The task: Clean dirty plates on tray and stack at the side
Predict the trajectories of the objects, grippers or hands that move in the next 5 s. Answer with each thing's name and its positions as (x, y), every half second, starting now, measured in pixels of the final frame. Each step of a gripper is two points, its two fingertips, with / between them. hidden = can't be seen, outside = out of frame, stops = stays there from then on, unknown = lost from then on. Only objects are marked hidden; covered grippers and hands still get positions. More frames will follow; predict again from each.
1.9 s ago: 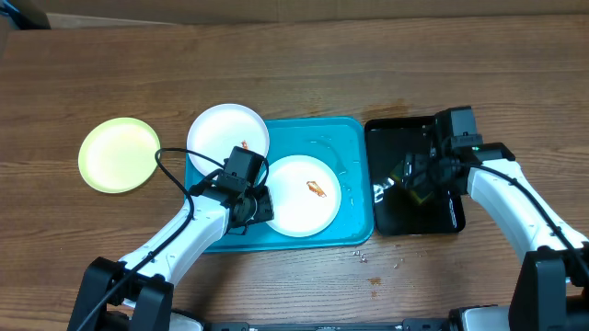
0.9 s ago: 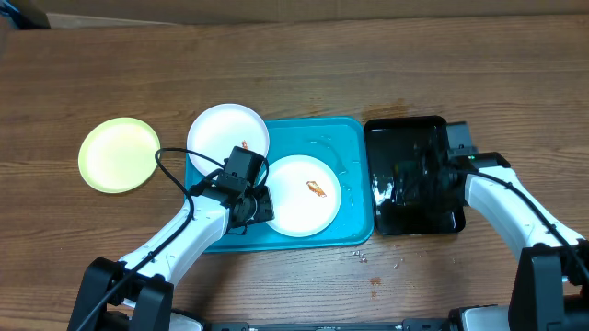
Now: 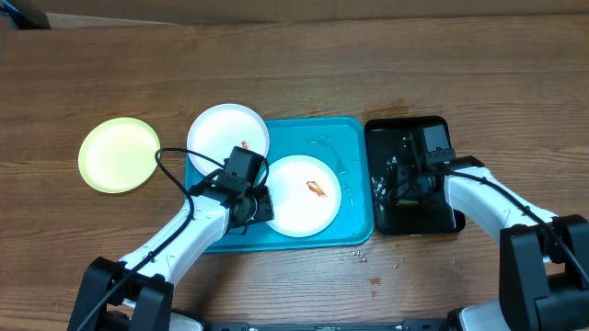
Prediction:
green and yellow sponge: (409, 187) (409, 183) (409, 180) (411, 178) (413, 179) (413, 182) (413, 178) (401, 161) (345, 161) (327, 172) (314, 180)
robot's left gripper: (250, 212)/(268, 207) (249, 212)/(269, 207) (247, 208)/(264, 203) (256, 200)/(257, 200) (252, 202)/(259, 201) (253, 193)/(264, 193) (256, 197)/(258, 197) (256, 198)/(260, 197) stops
robot's right gripper: (401, 182)/(421, 183) (408, 182)/(409, 182) (409, 176)/(410, 176) (414, 173)/(415, 173) (416, 172)/(416, 172) (415, 178)/(415, 178) (414, 174)/(414, 174) (412, 155)/(413, 155) (341, 163)/(341, 163) (321, 173)/(321, 173) (319, 176)/(322, 170)

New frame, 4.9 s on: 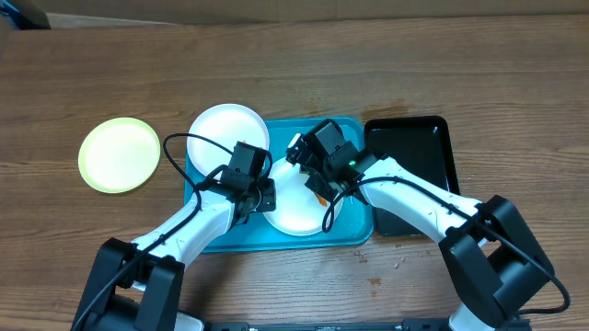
green and yellow sponge: (314, 180) (314, 180) (313, 181) (313, 181) (316, 184) (317, 185) (319, 186) (326, 184) (332, 187) (329, 193) (326, 195)
robot's right gripper: (320, 174)/(321, 172) (318, 177)/(323, 169) (314, 179)/(324, 165) (320, 177)/(321, 175) (323, 185)/(325, 182) (325, 187)/(325, 186) (323, 190)/(324, 190) (326, 179)/(326, 179) (333, 183)/(333, 183) (329, 197)/(329, 197) (330, 196)/(330, 196)

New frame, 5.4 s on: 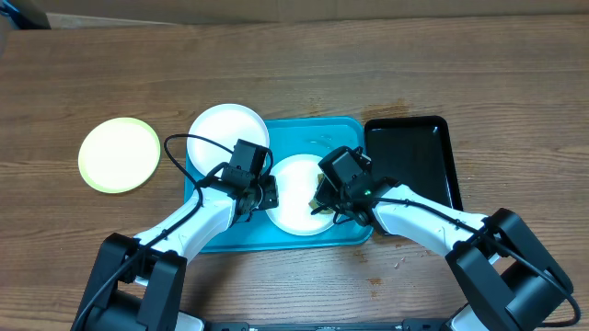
green and yellow sponge: (324, 194) (325, 190) (322, 188) (323, 186) (325, 189) (324, 193) (327, 188) (330, 183) (331, 180) (329, 175) (326, 169)
robot's right gripper: (329, 193)/(329, 193) (332, 179)/(333, 179) (330, 182)/(330, 182) (329, 189)/(329, 189) (330, 194)/(330, 194) (329, 195)/(329, 195) (336, 186)/(336, 186) (335, 183)/(335, 183) (334, 181)/(334, 181) (329, 176)/(329, 176) (328, 170)/(328, 170)

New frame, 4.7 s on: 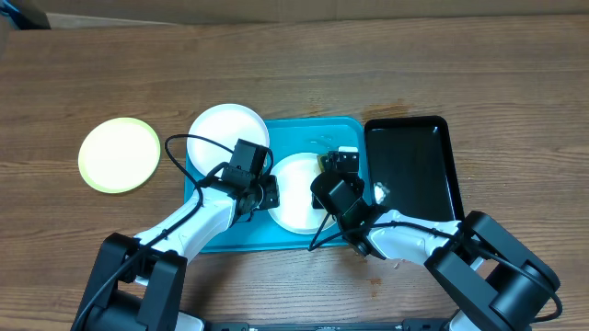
white plate with brown smear: (307, 193) (307, 193) (307, 193) (307, 190) (306, 173) (305, 156) (311, 125) (339, 93) (373, 102) (409, 103) (404, 100)
green and yellow sponge: (328, 173) (325, 166) (329, 154) (356, 151) (381, 171) (407, 192) (413, 193) stops
robot's left gripper: (267, 194)/(267, 194) (267, 194)/(267, 194) (267, 194)/(267, 194) (266, 196)/(266, 196) (262, 171)/(262, 171) (262, 158)/(262, 158) (268, 126)/(268, 126) (295, 90)/(295, 90) (337, 87)/(337, 88) (386, 85)/(386, 85) (381, 76)/(381, 76)
robot's right gripper: (329, 174)/(330, 174) (328, 167)/(328, 167) (322, 159)/(322, 159) (376, 148)/(376, 148) (417, 186)/(418, 187) (404, 190)/(427, 196) (412, 158)/(451, 174) (449, 140)/(487, 164) stops

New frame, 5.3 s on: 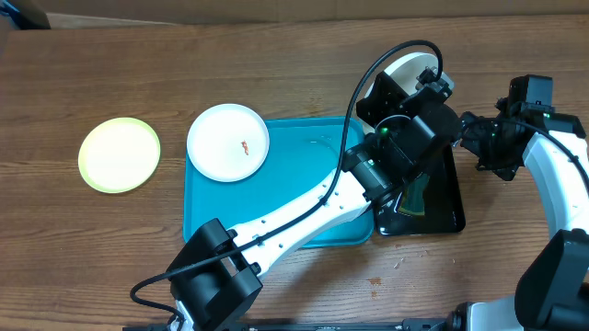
white plate with brown smear: (403, 97) (408, 124) (274, 105) (138, 129) (104, 141) (104, 143) (115, 150) (119, 154) stops
robot's left gripper: (381, 74)/(381, 74) (374, 101)/(374, 101) (237, 104)/(237, 104) (95, 159)/(95, 159) (72, 173)/(72, 173) (70, 169)/(71, 169) (79, 183)/(94, 158) (126, 153)/(145, 131) (184, 141)/(207, 133) (180, 146)/(193, 141) (187, 151)/(195, 148)

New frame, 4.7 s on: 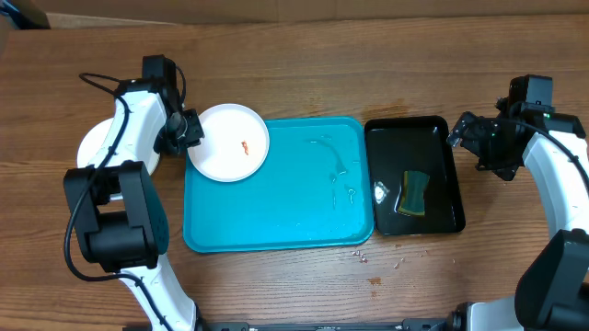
white plate with small red stain: (228, 143) (230, 142) (249, 152) (268, 163) (277, 166) (280, 165) (283, 166) stops
robot's left gripper: (184, 148)/(194, 144) (194, 157)/(195, 157) (221, 173)/(221, 173) (235, 171)/(245, 170) (235, 169)/(240, 168) (242, 173)/(243, 173) (244, 175)/(248, 174) (247, 173)/(247, 173) stops
robot's right gripper: (449, 140)/(487, 164) (449, 140)/(487, 164) (449, 140)/(487, 164) (449, 140)/(487, 164) (449, 140)/(487, 164) (440, 144)/(476, 170) (404, 181)/(449, 195) (398, 185)/(431, 193) (412, 206)/(414, 207) (396, 184)/(434, 190) (397, 191)/(439, 197)

